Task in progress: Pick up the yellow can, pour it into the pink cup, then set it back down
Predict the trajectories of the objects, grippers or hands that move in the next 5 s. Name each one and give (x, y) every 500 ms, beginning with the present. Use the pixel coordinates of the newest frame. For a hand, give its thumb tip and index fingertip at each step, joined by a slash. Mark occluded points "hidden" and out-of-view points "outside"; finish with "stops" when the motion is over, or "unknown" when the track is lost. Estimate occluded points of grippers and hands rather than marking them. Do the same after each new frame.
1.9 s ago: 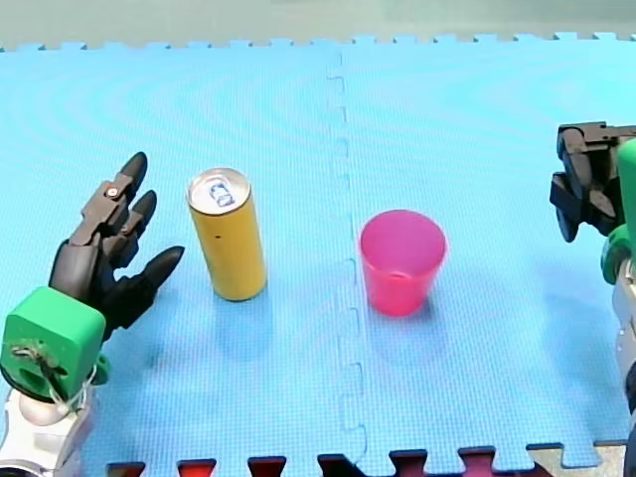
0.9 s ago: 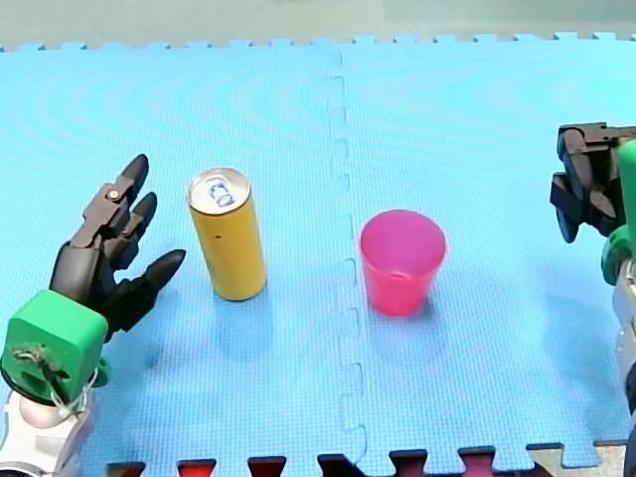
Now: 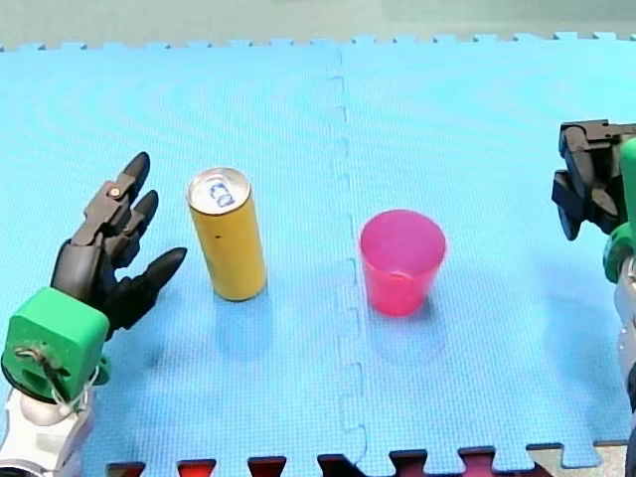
left robot hand: (184, 250)/(146, 155) (184, 250)/(147, 154) (185, 250)/(148, 155) (189, 254)/(154, 163) (194, 257)/(158, 164) (199, 267)/(157, 160) (205, 281)/(157, 158) (216, 283)/(169, 163) (228, 279)/(183, 168) (242, 271)/(202, 164) (253, 268)/(213, 160)

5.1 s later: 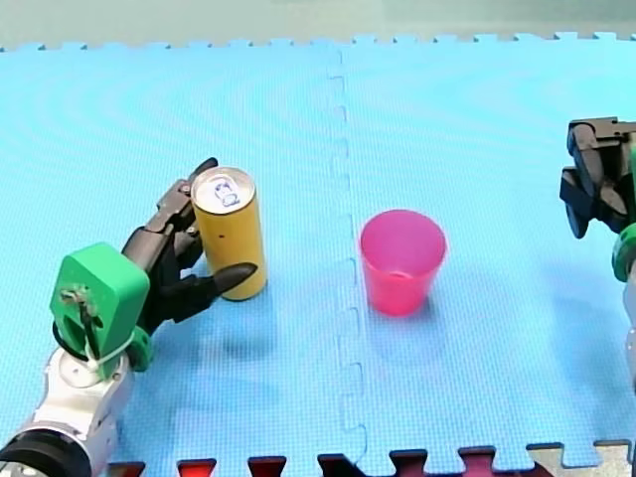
yellow can: (231, 235) (232, 235) (228, 235) (228, 235) (228, 235) (228, 235) (236, 236) (228, 234) (218, 217) (207, 182) (225, 155)
left robot hand: (254, 267)/(215, 160) (258, 268)/(218, 161) (249, 250)/(206, 161) (243, 246)/(201, 156) (249, 241)/(209, 152) (260, 245)/(221, 156) (270, 252)/(238, 164) (257, 236)/(231, 184) (248, 217)/(221, 168) (239, 184)/(210, 133) (263, 165)/(235, 108)
right robot hand: (606, 193)/(592, 200) (607, 198)/(593, 204) (609, 201)/(596, 207) (609, 201)/(596, 207) (609, 201)/(596, 207) (610, 201)/(597, 207) (612, 200)/(599, 206) (613, 201)/(600, 207) (612, 201)/(599, 207) (608, 201)/(595, 207) (596, 203)/(582, 209)

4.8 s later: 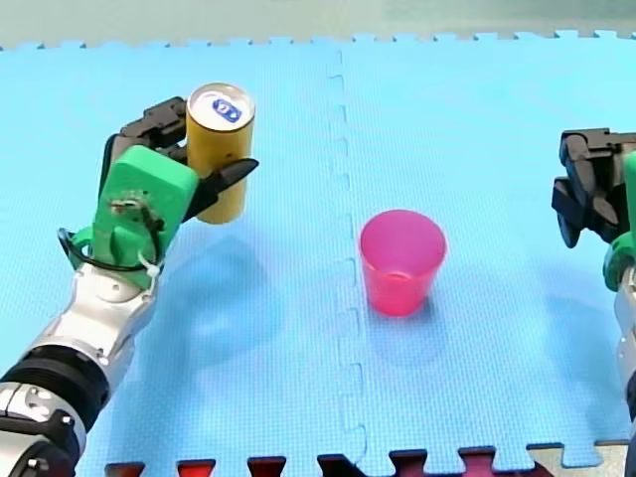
yellow can: (219, 153) (235, 159) (260, 164) (291, 167) (310, 168) (314, 171) (312, 176) (315, 174) (324, 177) (333, 180) (326, 182)
pink cup: (401, 261) (401, 261) (401, 261) (401, 261) (401, 261) (401, 261) (401, 261) (401, 261) (400, 260) (400, 260) (389, 254)
left robot hand: (256, 163)/(227, 107) (273, 169)/(248, 110) (296, 173)/(275, 112) (329, 180)/(308, 111) (347, 192)/(330, 112) (348, 204)/(338, 118) (341, 216)/(341, 126) (342, 218)/(346, 125) (350, 223)/(360, 131) (359, 227)/(375, 136) (352, 232)/(375, 144)
right robot hand: (598, 203)/(584, 210) (593, 203)/(579, 209) (587, 204)/(574, 210) (584, 204)/(570, 210) (580, 204)/(568, 210) (575, 205)/(563, 210) (569, 205)/(556, 210) (565, 202)/(552, 207) (567, 199)/(553, 204) stops

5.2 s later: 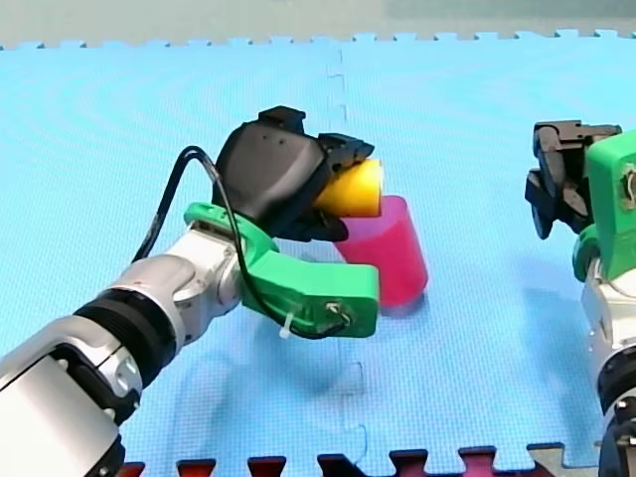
yellow can: (320, 183) (314, 167) (304, 131) (290, 111) (264, 115) (204, 152) (192, 172) (182, 186) (188, 201) (198, 201) (208, 203)
pink cup: (382, 250) (371, 247) (355, 246) stops
left robot hand: (346, 235)/(373, 148) (344, 216)/(357, 126) (341, 174)/(327, 75) (330, 147)/(303, 47) (308, 139)/(263, 48) (235, 150)/(171, 82) (226, 169)/(161, 103) (218, 186)/(156, 116) (222, 199)/(160, 132) (229, 197)/(168, 133) (236, 198)/(178, 138)
right robot hand: (569, 196)/(555, 201) (568, 197)/(554, 202) (566, 198)/(552, 203) (571, 194)/(558, 199) (572, 192)/(558, 197) (580, 196)/(566, 202) (585, 199)/(572, 205) (588, 195)/(575, 201) (596, 192)/(583, 198) (606, 190)/(592, 196) (615, 190)/(600, 196)

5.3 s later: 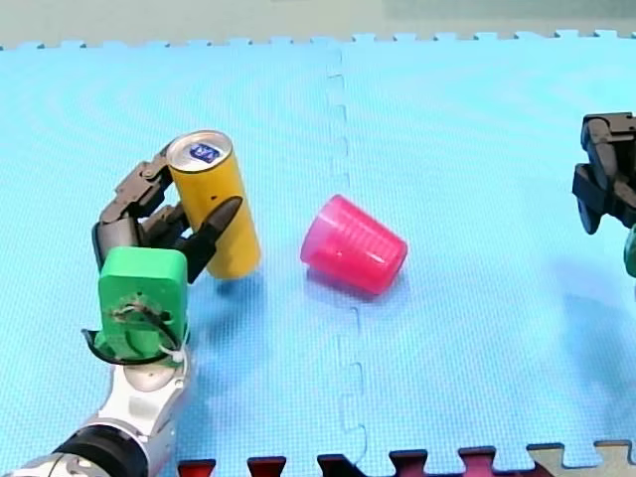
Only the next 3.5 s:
yellow can: (215, 205) (218, 214) (217, 222) (217, 221) (208, 225) stops
left robot hand: (240, 199)/(184, 140) (241, 202)/(188, 141) (243, 205)/(191, 141) (245, 206)/(190, 139) (245, 210)/(169, 134) (239, 225)/(155, 139) (219, 249)/(134, 154) (204, 266)/(121, 169)
right robot hand: (620, 190)/(605, 196) (622, 190)/(607, 196) (623, 192)/(608, 197) (622, 192)/(607, 198) (620, 192)/(605, 198) (615, 192)/(601, 198) (601, 194)/(588, 200) (594, 196)/(581, 202)

